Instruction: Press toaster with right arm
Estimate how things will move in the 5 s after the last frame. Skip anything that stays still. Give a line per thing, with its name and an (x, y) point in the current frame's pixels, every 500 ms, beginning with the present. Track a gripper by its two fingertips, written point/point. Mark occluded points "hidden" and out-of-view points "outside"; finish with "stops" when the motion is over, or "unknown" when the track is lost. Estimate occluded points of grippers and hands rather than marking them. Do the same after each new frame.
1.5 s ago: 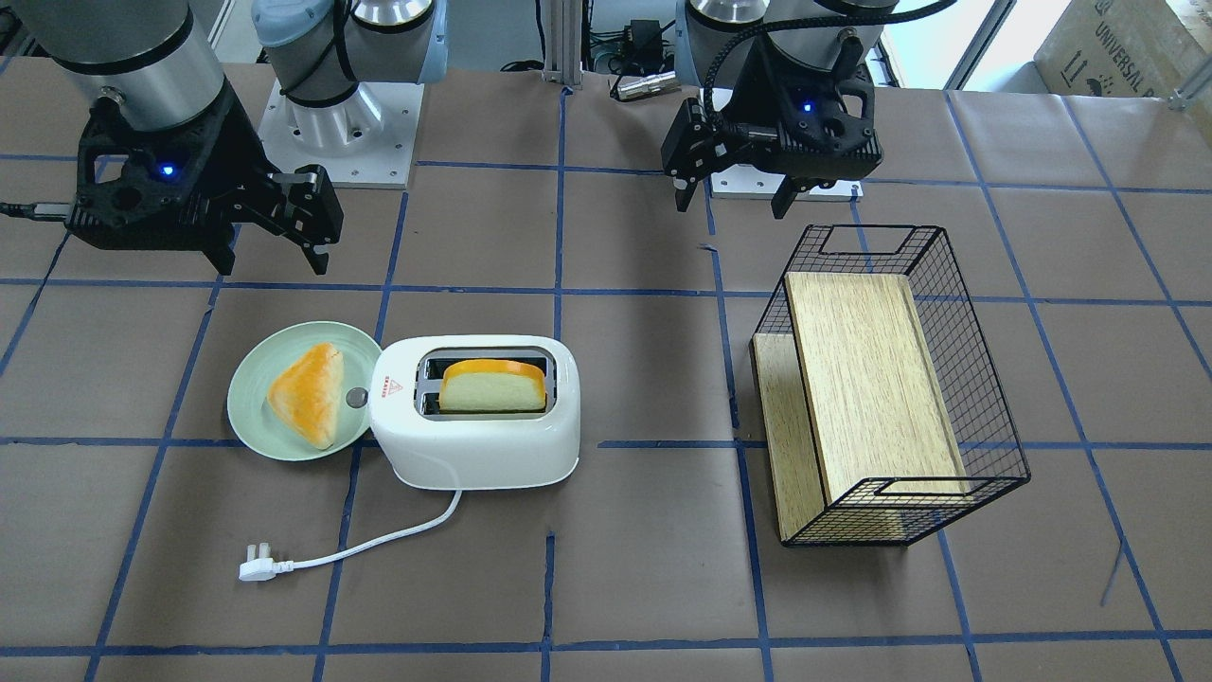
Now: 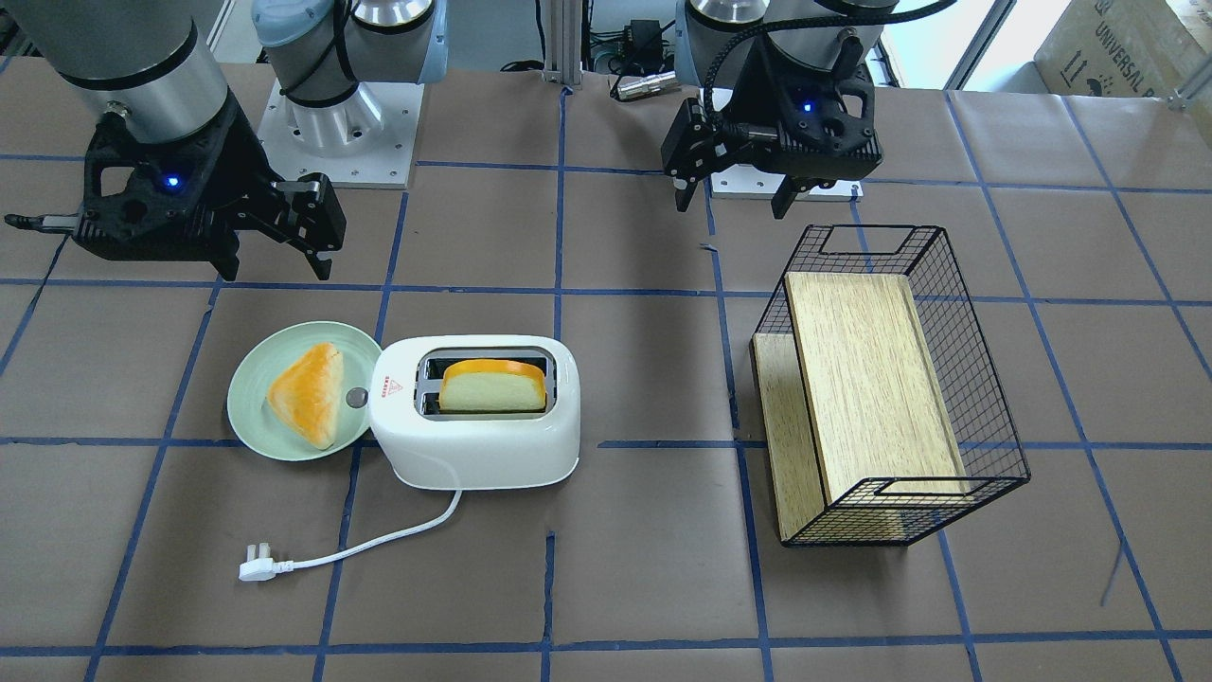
left gripper: (231, 278)/(324, 278) (231, 283)/(323, 275) (231, 287)/(322, 272) (239, 307)/(311, 299) (248, 331)/(296, 335) (266, 357)/(302, 357) (285, 376)/(313, 373) (304, 392)/(325, 389) (315, 397)/(333, 393) (322, 397)/(340, 394) (329, 400)/(346, 396)

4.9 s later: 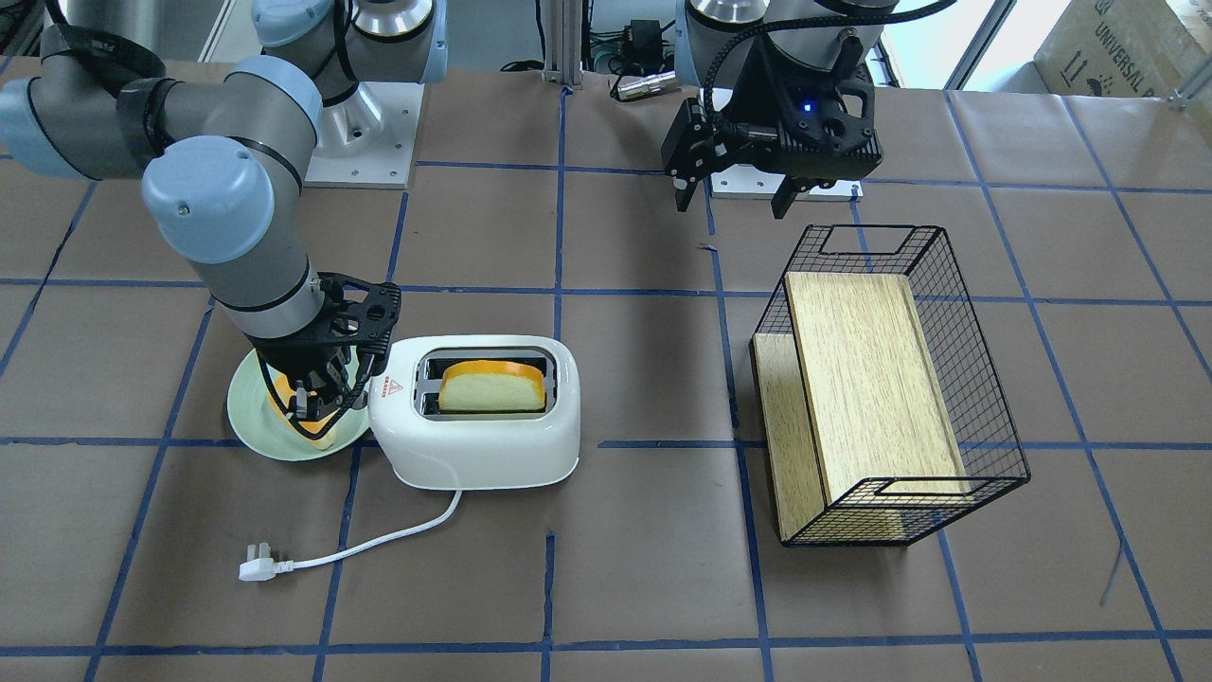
bread slice with orange crust: (492, 388) (487, 395) (481, 401) (476, 407) (495, 411) (498, 393) stops
left gripper: (328, 398)/(345, 394) (331, 406)/(348, 403) (335, 415)/(352, 411) (339, 424)/(356, 420) (334, 423)/(351, 419) (319, 410)/(338, 406) (293, 366)/(333, 362) (263, 311)/(333, 308) (233, 257)/(333, 253) (222, 246)/(332, 242) (220, 256)/(330, 254)

